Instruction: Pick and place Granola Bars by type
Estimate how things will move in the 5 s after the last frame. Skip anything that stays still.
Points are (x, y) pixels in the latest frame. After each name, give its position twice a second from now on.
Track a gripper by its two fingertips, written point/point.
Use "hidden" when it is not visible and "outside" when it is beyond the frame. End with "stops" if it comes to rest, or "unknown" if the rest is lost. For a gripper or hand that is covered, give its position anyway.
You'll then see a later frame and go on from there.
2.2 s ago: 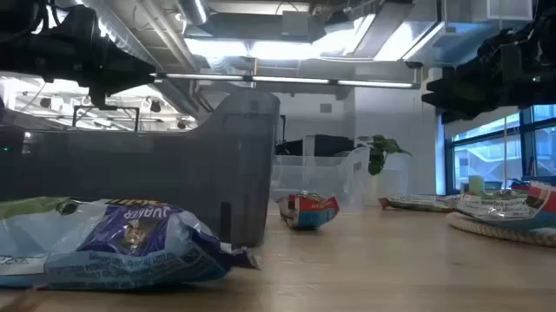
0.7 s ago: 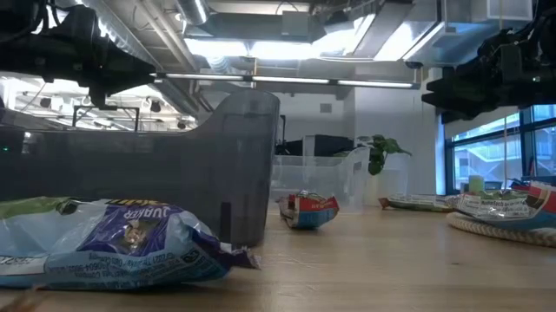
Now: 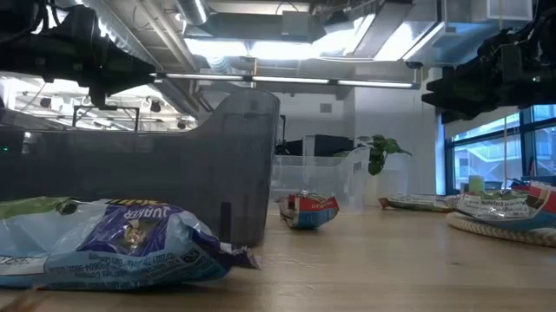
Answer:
robot's left gripper: (154, 79)/(155, 71) (154, 79)/(155, 71) (154, 79)/(155, 71) (154, 79)/(155, 71) (154, 79)/(155, 71) (154, 79)/(155, 71) (154, 79)/(155, 71) (154, 44)/(153, 35) (189, 33)/(190, 28) (144, 70)/(147, 64) (69, 69)/(73, 62)

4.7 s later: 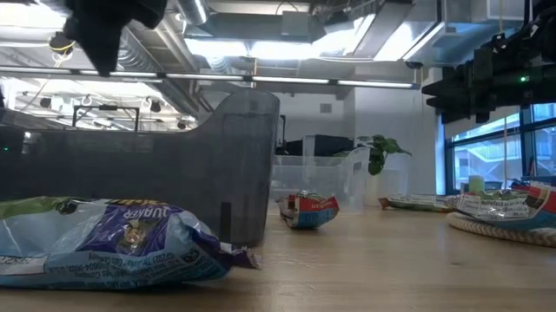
robot's left gripper: (104, 77)/(108, 72) (49, 62)/(54, 55) (45, 63)/(49, 51) (58, 68)/(65, 50) outside/(11, 40) outside outside outside outside outside outside

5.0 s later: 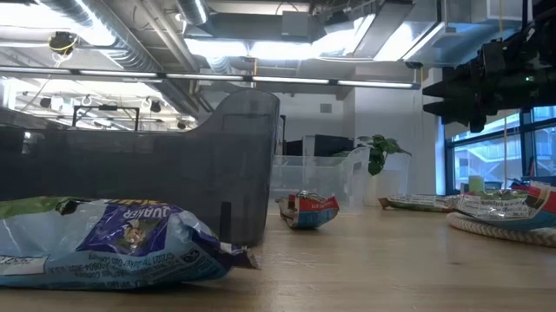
silvery wrapped granola bar: hidden hidden hidden hidden (143, 112) (145, 131) hidden hidden hidden hidden hidden
robot's left gripper: outside outside outside (129, 87)/(133, 89) (168, 110)/(169, 112) (161, 142)/(161, 144) (157, 160)/(156, 162) (167, 158)/(167, 161) (171, 145)/(172, 148) (198, 101)/(198, 99) (209, 45)/(210, 35)
robot's right gripper: (421, 95)/(422, 110) (421, 95)/(422, 110) (421, 95)/(422, 110) (421, 95)/(422, 110) (421, 96)/(421, 112) (420, 100)/(420, 115) (419, 102)/(420, 117) (419, 102)/(420, 117) (419, 102)/(420, 117) (419, 103)/(420, 116) (431, 47)/(420, 62)

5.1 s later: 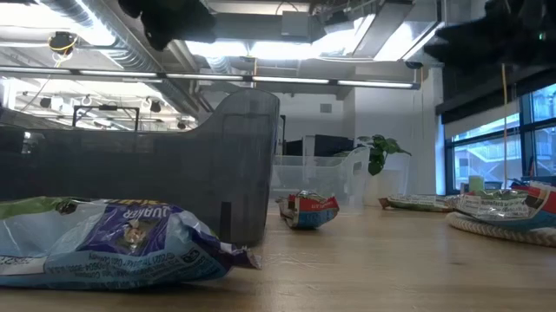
red and blue granola bar: (308, 211) (308, 211) (308, 211) (308, 211) (309, 211) (313, 211) (318, 211) (327, 205) (348, 174) (317, 111) (302, 126)
robot's left gripper: (215, 39)/(213, 26) outside outside outside outside outside outside outside (208, 3)/outside stops
robot's right gripper: (432, 34)/(420, 49) (403, 3)/(377, 14) (368, 36)/(332, 37) (345, 137)/(303, 122) (333, 188)/(289, 167) (332, 221)/(287, 197) (352, 230)/(308, 210) (348, 228)/(326, 219) (356, 197)/(344, 193) (310, 113)/(304, 110) (284, 132)/(281, 129)

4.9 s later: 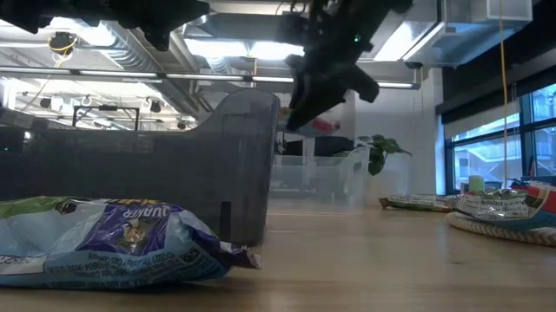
red and blue granola bar: (303, 122) (299, 142) (296, 160) (293, 176) (290, 193) stops
robot's left gripper: (208, 6)/outside (208, 7)/outside (208, 7)/outside (208, 7)/outside (208, 6)/outside outside outside outside outside outside (175, 97)/outside
robot's right gripper: (291, 130)/(287, 127) (282, 151)/(279, 148) (289, 161)/(286, 159) (290, 162)/(285, 158) (317, 88)/(312, 87) (382, 56)/(377, 60) (388, 70)/(383, 74) (382, 80)/(378, 84) (380, 86)/(376, 89) (379, 95)/(376, 98) (379, 98)/(376, 100)

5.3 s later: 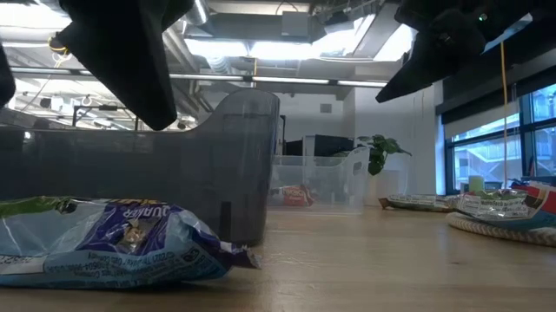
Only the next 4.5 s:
purple and blue Quaker granola bar: (109, 244) (109, 244) (109, 244) (97, 250) (69, 263) (65, 263) (61, 264) (66, 241) (101, 126) (122, 56)
robot's left gripper: (164, 121)/outside (163, 122)/outside (165, 127)/(9, 94) (150, 234)/outside (99, 257)/outside (86, 268)/outside (124, 252)/outside (79, 272)/outside (51, 241)/outside (100, 36)/(67, 21)

